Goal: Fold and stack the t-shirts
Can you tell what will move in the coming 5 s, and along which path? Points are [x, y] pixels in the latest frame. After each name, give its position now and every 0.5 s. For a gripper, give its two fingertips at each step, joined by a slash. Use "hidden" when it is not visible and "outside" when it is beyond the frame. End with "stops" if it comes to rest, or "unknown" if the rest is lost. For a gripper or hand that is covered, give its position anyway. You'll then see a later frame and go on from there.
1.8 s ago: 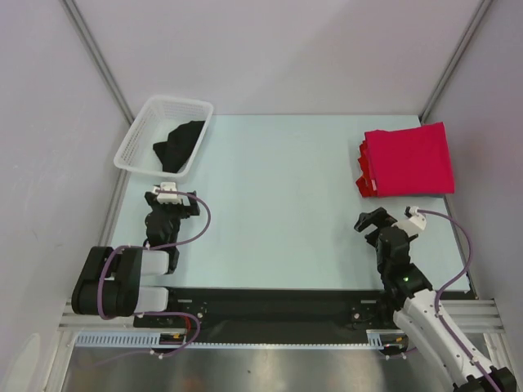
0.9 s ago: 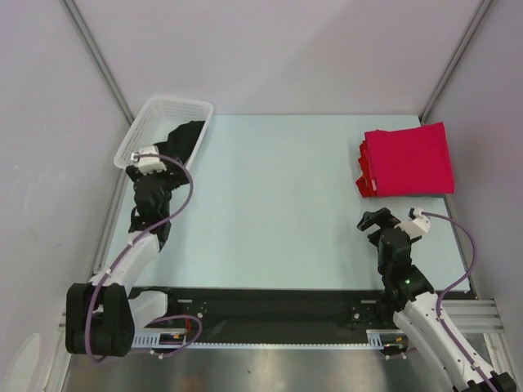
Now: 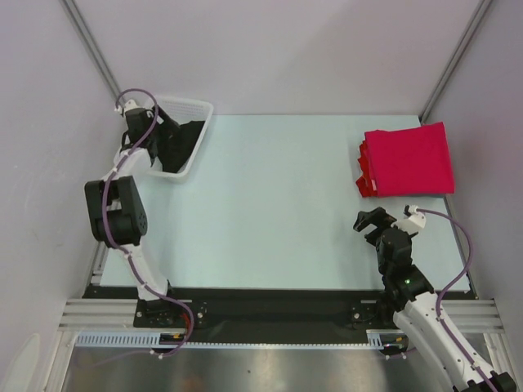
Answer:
black t-shirt: [178, 145] [178, 145] [182, 136] [207, 127] [277, 187] [291, 223] stops
white plastic basket: [164, 136] [164, 136] [164, 136] [164, 136] [164, 136] [164, 136] [164, 136] [149, 137] stops
robot's left gripper: [160, 139]/[176, 124] [169, 150]/[183, 138] [176, 141]/[176, 141] [196, 90]/[196, 90] [203, 163]/[226, 156] [212, 158]/[236, 150] [231, 137]/[251, 129] [190, 131]/[207, 116] [218, 169]/[241, 156] [228, 225]/[247, 219] [249, 223]/[261, 222]
robot's right gripper: [361, 213]/[383, 226] [359, 213]/[382, 226] [358, 212]/[381, 225] [358, 212]/[380, 224] [358, 212]/[380, 224] [359, 212]/[381, 224] [359, 212]/[381, 224] [359, 212]/[381, 224] [355, 213]/[378, 225] [345, 218]/[363, 224] [338, 223]/[351, 225]

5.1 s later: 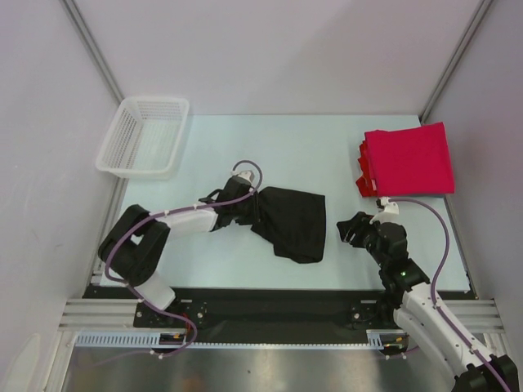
black t-shirt: [291, 223] [290, 217] [285, 208] [270, 223] [268, 224] [268, 224] [268, 224] [285, 216] [287, 220] [287, 220] [275, 195]
robot's left gripper: [258, 219]/[264, 219] [302, 186]/[302, 186] [237, 166]/[237, 166] [210, 216]/[216, 214] [194, 227]/[219, 220] [192, 224]/[216, 216] [193, 220]/[217, 214] [190, 219]/[214, 212] [196, 223]/[221, 216] [222, 217]/[231, 214] [204, 161]/[204, 161]
robot's right gripper: [338, 223]/[351, 225] [340, 221]/[351, 223] [344, 218]/[356, 220] [323, 229]/[333, 229] [319, 194]/[343, 200] [322, 200]/[331, 203] [318, 198]/[318, 198] [349, 183]/[349, 183] [354, 191]/[354, 191] [353, 191]/[353, 191] [333, 160]/[333, 160]

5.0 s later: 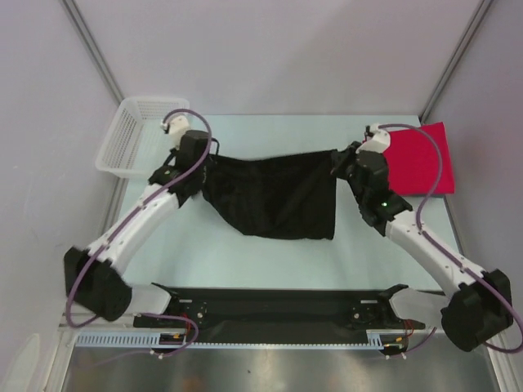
black t-shirt: [275, 194] [255, 211] [274, 225] [276, 226] [276, 226] [276, 226] [276, 226] [276, 225] [275, 226] [277, 226] [277, 233]
robot's left gripper: [201, 157]/[201, 157] [159, 221]/[181, 205] [172, 234]/[195, 219] [189, 195]/[206, 187] [203, 191]/[218, 186] [207, 197]/[218, 193] [211, 197]/[211, 197] [199, 179]/[199, 179] [195, 199]/[195, 199] [203, 236]/[203, 236] [184, 233]/[184, 233]
robot's right gripper: [335, 154]/[335, 154] [362, 195]/[362, 195] [361, 215]/[373, 223] [361, 217]/[373, 224] [362, 216]/[373, 223] [362, 216]/[372, 223] [362, 217]/[372, 224] [359, 224]/[373, 234] [357, 234]/[369, 243] stops

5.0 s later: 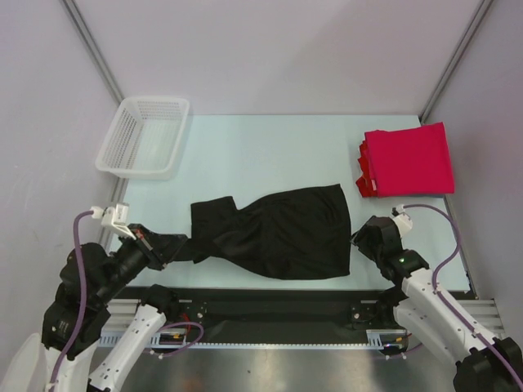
black t-shirt: [277, 234] [272, 238] [271, 238] [269, 239] [269, 239] [269, 239] [269, 236] [270, 213] [271, 198] stops
robot's left gripper: [185, 234]/[185, 234] [193, 243]/[193, 243] [196, 246]/[196, 246] [200, 246]/[200, 246] [208, 236]/[208, 236] [205, 239]/[205, 239] [206, 235]/[206, 235] [179, 179]/[179, 179] [197, 227]/[197, 227] [199, 216]/[199, 216] [194, 213]/[194, 213]
robot's right gripper: [354, 235]/[366, 245] [344, 232]/[356, 239] [330, 191]/[342, 195] [340, 181]/[342, 181] [327, 168]/[339, 173] [334, 184]/[345, 187] [332, 177]/[332, 177] [346, 134]/[346, 134] [328, 149]/[338, 153] [318, 197]/[329, 200] [309, 198]/[320, 199]

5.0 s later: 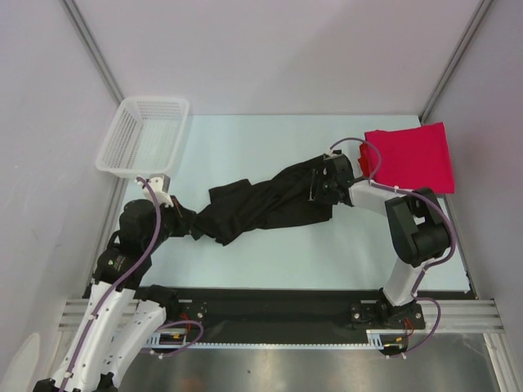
black t-shirt: [271, 198] [271, 198] [269, 198] [256, 195] [238, 212] [248, 240] [265, 173] [259, 106] [271, 156] [264, 185] [265, 188]
robot's left gripper: [195, 212]/[195, 212] [195, 213]/[195, 213] [194, 213]/[194, 213] [174, 176]/[174, 176] [33, 167]/[33, 167] [142, 115]/[142, 115] [169, 55]/[169, 55] [153, 43]/[153, 43] [199, 180]/[199, 180] [205, 226]/[205, 226] [197, 219]/[197, 219]
robot's right gripper: [308, 197]/[320, 199] [310, 197]/[314, 198] [318, 194]/[318, 194] [352, 168]/[352, 168] [411, 163]/[411, 163] [380, 163]/[380, 163] [373, 98]/[373, 98] [377, 81]/[377, 81] [349, 180]/[349, 180] [351, 225]/[351, 225] [350, 241]/[350, 241]

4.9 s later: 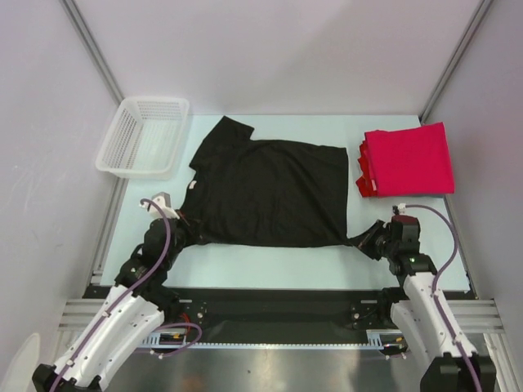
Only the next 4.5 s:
black t-shirt: [265, 189] [265, 187] [265, 181] [264, 178] [263, 176] [263, 176] [263, 176] [263, 176] [264, 176] [270, 178]
robot's left gripper: [199, 222]/[199, 222] [187, 203]/[187, 203] [195, 181]/[195, 181] [203, 165]/[203, 165] [207, 150]/[207, 150] [201, 147]/[216, 144] [197, 168]/[215, 161] [185, 215]/[199, 202] [179, 227]/[190, 212] [189, 226]/[197, 214]
robot's right gripper: [350, 240]/[350, 240] [345, 237]/[345, 237] [348, 206]/[348, 206] [351, 186]/[351, 186] [349, 185]/[349, 185] [344, 177]/[355, 184] [342, 202]/[350, 209] [340, 219]/[345, 230] [346, 220]/[346, 220] [366, 216]/[366, 216]

